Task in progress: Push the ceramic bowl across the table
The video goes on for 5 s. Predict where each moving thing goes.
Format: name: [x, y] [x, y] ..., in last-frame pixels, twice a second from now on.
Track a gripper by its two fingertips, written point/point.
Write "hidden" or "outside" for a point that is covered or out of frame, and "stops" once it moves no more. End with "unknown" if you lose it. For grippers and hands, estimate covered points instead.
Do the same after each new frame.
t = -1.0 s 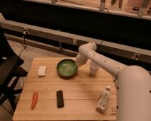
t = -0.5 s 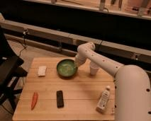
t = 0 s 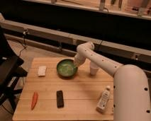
green ceramic bowl: [67, 68] [67, 68] [67, 68] [67, 68] [67, 68] [67, 68] [64, 68] [61, 68] [58, 68] [57, 68] [55, 68]
robot's right gripper: [77, 67]/[76, 66] [77, 66]/[76, 65] [78, 66]/[77, 65] [82, 67]/[81, 65] [83, 69]/[82, 68] [81, 71]/[79, 70] [77, 70]/[77, 70] [76, 70]/[75, 69] [73, 70]/[72, 70] [70, 70]/[69, 69] [69, 70]/[68, 69]

